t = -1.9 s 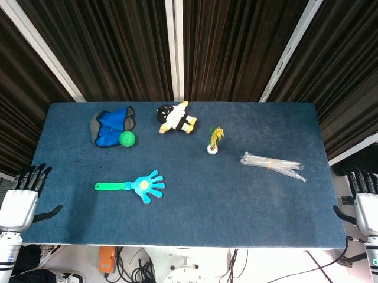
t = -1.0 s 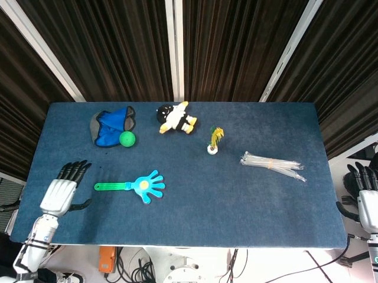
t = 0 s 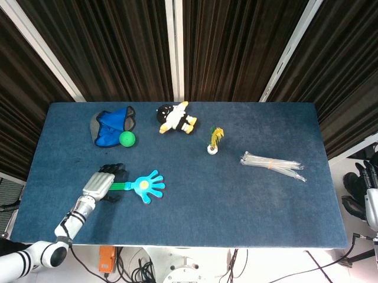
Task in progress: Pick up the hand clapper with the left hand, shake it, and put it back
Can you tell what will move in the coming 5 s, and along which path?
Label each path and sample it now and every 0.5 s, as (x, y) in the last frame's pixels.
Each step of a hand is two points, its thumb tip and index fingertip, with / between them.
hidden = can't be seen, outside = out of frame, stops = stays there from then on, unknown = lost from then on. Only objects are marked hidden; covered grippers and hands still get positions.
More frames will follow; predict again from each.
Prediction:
blue hand clapper with green handle: (135, 186) (135, 186) (135, 187) (135, 185) (133, 180) (133, 178) (133, 181) (133, 184) (128, 179) (123, 176) (102, 158)
left robot hand: (120, 196)/(126, 171) (123, 194)/(129, 167) (126, 193)/(133, 165) (128, 191)/(134, 169) (128, 187)/(132, 174) (128, 185)/(132, 173) (128, 186)/(134, 170) (128, 186)/(131, 175) (121, 185)/(123, 172) (116, 179)/(119, 167) (95, 164)/(98, 152)

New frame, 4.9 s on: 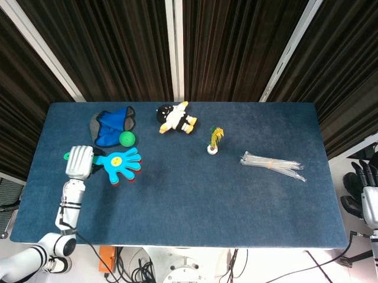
blue hand clapper with green handle: (109, 163) (73, 139) (36, 129) (103, 160) (85, 145) (73, 133) (88, 144) (109, 163) (88, 143) (70, 134) (96, 152)
left robot hand: (102, 166)/(105, 155) (67, 154)/(67, 137) (52, 145)/(54, 133) (98, 165)/(101, 154) (84, 157)/(89, 146) (73, 152)/(78, 139) (82, 156)/(86, 142) (102, 166)/(108, 154) (88, 155)/(92, 141) (74, 149)/(78, 135) (89, 159)/(93, 145)
right robot hand: (342, 198)/(353, 162) (341, 198)/(351, 162) (340, 199)/(349, 163) (340, 199)/(349, 165) (339, 200)/(348, 165) (338, 200)/(347, 165) stops

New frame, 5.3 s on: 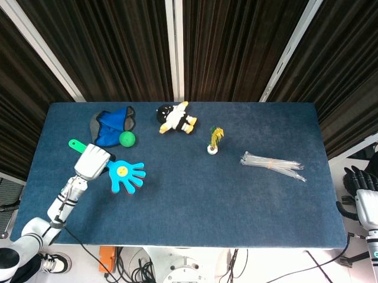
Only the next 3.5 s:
blue hand clapper with green handle: (114, 169) (91, 143) (65, 130) (95, 148) (116, 168) (126, 167) (142, 177) (150, 192)
left robot hand: (108, 169)/(115, 159) (87, 155)/(90, 139) (71, 148)/(76, 134) (89, 159)/(94, 145) (111, 171)/(116, 160) (121, 175)/(124, 161) (138, 182)/(141, 165) (145, 195)/(152, 156)

